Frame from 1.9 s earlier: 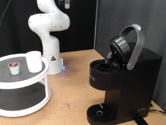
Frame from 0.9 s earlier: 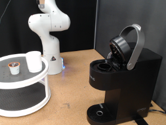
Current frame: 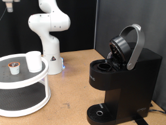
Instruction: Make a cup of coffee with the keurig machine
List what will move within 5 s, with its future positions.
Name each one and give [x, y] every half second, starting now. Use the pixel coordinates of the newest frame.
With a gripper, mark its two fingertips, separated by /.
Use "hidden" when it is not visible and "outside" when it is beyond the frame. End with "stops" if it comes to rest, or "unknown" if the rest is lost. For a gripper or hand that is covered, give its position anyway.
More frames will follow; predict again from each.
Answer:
white coffee pod with orange rim: [14, 68] [14, 68] [14, 68] [14, 68] [14, 68] [14, 68] [14, 68] [14, 68] [14, 68] [14, 68] [11, 63]
white robot gripper: [10, 11]/[11, 7] [7, 13]/[9, 9] [10, 30]/[11, 24] [12, 40]/[12, 34] [13, 51]/[14, 44] [15, 61]/[16, 53] [15, 66]/[16, 58] [15, 69]/[16, 61] [15, 69]/[15, 64] [15, 69]/[15, 65] [12, 63]/[12, 60]

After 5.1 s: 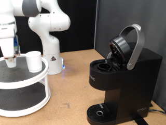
white coffee pod with orange rim: [11, 61] [14, 56] [26, 50] [37, 43] [52, 37] [61, 33] [76, 30] [86, 29] [91, 34] [96, 44] [101, 53]
white robot gripper: [11, 62]/[11, 58] [14, 56]/[15, 53] [25, 49]/[25, 46] [36, 42]/[35, 40] [52, 35]/[49, 33] [61, 30]/[57, 29] [77, 27]/[72, 27] [89, 27]/[82, 26] [94, 32]/[87, 31] [100, 42]/[92, 40] [105, 52]/[97, 49]

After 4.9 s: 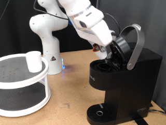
white coffee pod with orange rim: [100, 52] [103, 58] [103, 62] [103, 64] [103, 64] [103, 64] [104, 64] [105, 64] [107, 64] [106, 63] [105, 66]
white robot gripper: [104, 50]/[96, 48] [106, 57]/[99, 54] [107, 62]/[99, 58] [108, 64]/[99, 60] [109, 62]/[97, 56] [109, 59]/[95, 52] [106, 61]/[93, 53] [108, 64]/[94, 56] [111, 63]/[96, 55] [110, 60]/[96, 52] [109, 58]/[95, 51]

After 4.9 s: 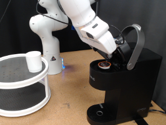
white robot gripper: [110, 57]/[95, 50] [107, 60]/[94, 53] [103, 51]/[91, 45] [100, 39]/[88, 35] [101, 29]/[89, 26] [109, 20]/[97, 18] [121, 18]/[108, 16] [125, 16]/[111, 14] [132, 13]/[117, 12] [140, 10]/[124, 10] [150, 12]/[133, 11]

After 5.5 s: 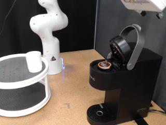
black coffee machine lid with silver handle: [126, 48] [126, 48] [124, 48] [122, 48] [119, 49] [116, 52] [113, 56] [112, 60] [112, 62] stops
white robot gripper: [161, 17]/[144, 14] [154, 19]/[146, 18] [145, 21]/[140, 20] [135, 23]/[131, 22] [125, 25]/[122, 25] [113, 32]/[110, 31] [101, 42]/[98, 41] [95, 53]/[93, 52] [92, 60]/[91, 59] [101, 50]/[100, 49] [101, 48]/[100, 47]

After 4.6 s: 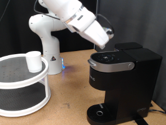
white robot gripper: [103, 48]/[102, 47] [101, 48]/[100, 47] [93, 42]/[92, 41] [85, 36]/[84, 35] [73, 34]/[74, 31] [64, 31]/[65, 29] [57, 30]/[58, 28] [49, 25]/[50, 23] [40, 20]/[41, 18] [32, 21]/[34, 19] [26, 23]/[28, 21]

